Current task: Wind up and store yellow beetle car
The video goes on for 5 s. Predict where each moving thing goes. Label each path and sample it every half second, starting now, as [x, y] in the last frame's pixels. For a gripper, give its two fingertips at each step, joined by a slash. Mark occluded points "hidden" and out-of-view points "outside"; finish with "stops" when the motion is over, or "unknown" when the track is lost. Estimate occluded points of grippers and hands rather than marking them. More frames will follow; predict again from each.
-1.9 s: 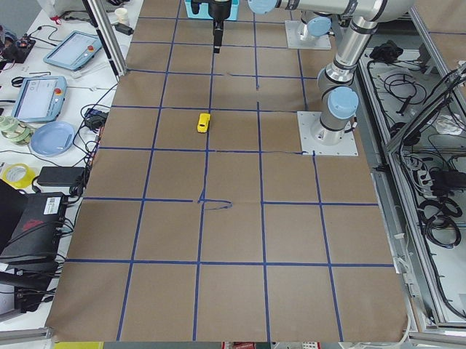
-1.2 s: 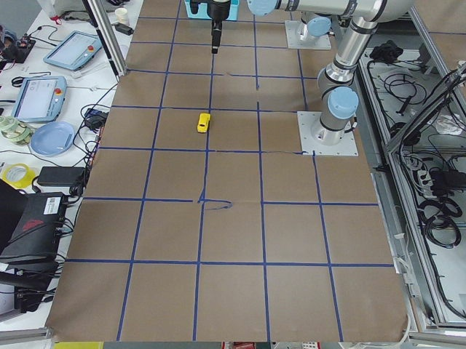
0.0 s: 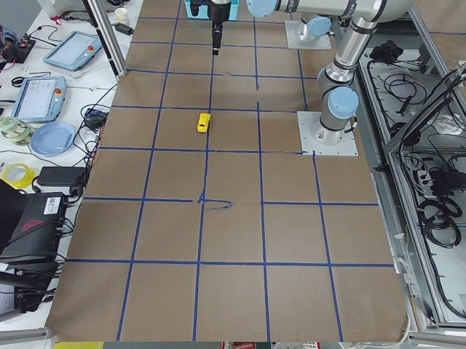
robot's left gripper: [215, 55]/[215, 41] [216, 57]/[216, 43] [214, 58]/[216, 44] [210, 69]/[221, 57] [205, 89]/[223, 81] [200, 102]/[219, 102] [196, 112]/[214, 114] [194, 118]/[212, 119] [194, 120]/[211, 120] [197, 121]/[209, 122] [198, 122]/[207, 123]

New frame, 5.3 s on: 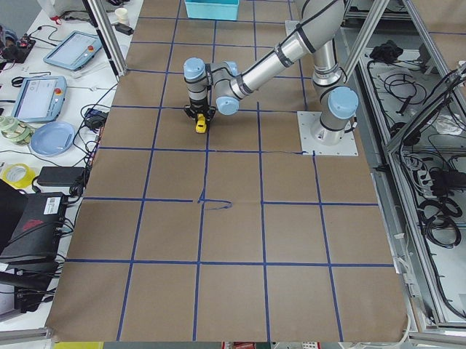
yellow toy beetle car: [201, 124] [201, 131] [201, 137] [201, 144] [203, 133] [206, 121] [208, 105] [211, 74] [213, 43] [215, 25] [214, 25]
robot's left gripper: [198, 123]/[207, 123] [197, 130]/[206, 130] [197, 137]/[206, 137] [198, 143]/[207, 143] [198, 146]/[207, 145] [193, 143]/[209, 143] [189, 135]/[206, 134] [183, 100]/[200, 96] [187, 73]/[201, 62] [196, 62]/[204, 49] [212, 57]/[215, 43]

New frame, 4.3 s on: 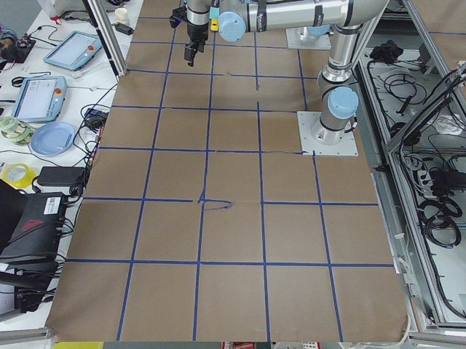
robot's left gripper: [191, 66]/[201, 54] [206, 58]/[211, 44] [217, 56]/[217, 42] stops
robot's right gripper: outside outside [217, 2]/outside [214, 14]/[200, 11] [217, 22]/[203, 22] [222, 26]/[209, 25] [221, 27]/[213, 27] [217, 27]/[210, 27] [208, 7]/[200, 7] outside outside

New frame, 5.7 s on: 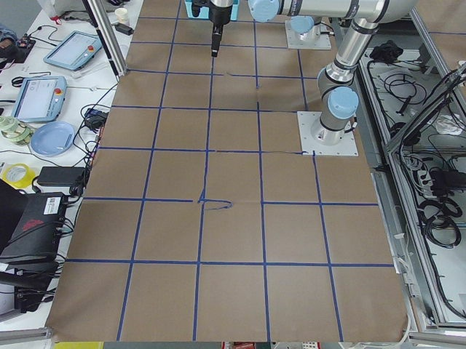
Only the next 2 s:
robot's right gripper: [221, 3]/[212, 3] outside outside outside outside

